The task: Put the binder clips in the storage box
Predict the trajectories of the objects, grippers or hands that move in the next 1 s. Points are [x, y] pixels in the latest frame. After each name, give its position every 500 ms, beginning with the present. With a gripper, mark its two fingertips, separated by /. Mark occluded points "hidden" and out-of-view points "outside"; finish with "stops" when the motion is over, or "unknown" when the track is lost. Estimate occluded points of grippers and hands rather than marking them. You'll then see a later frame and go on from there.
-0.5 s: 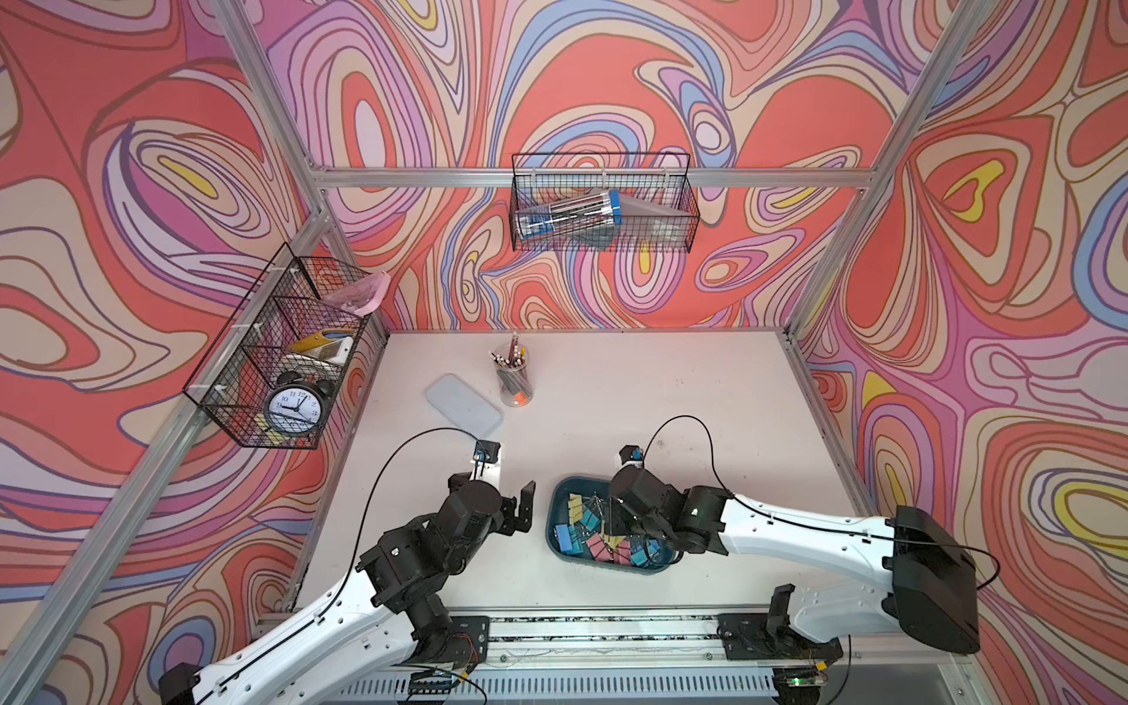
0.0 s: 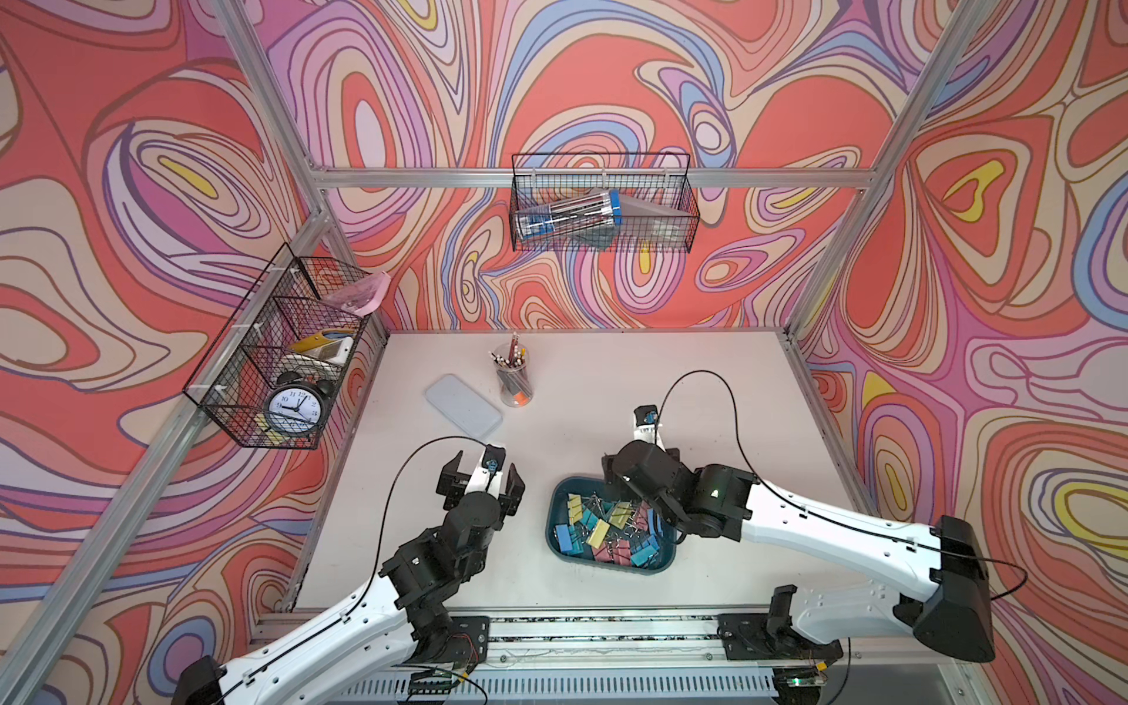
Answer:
robot's left gripper: [465, 455]/[513, 465] [439, 429]/[482, 432] [434, 427]/[477, 427]
robot's right gripper: [607, 460]/[650, 455] [722, 399]/[767, 405] [724, 414]/[767, 421]

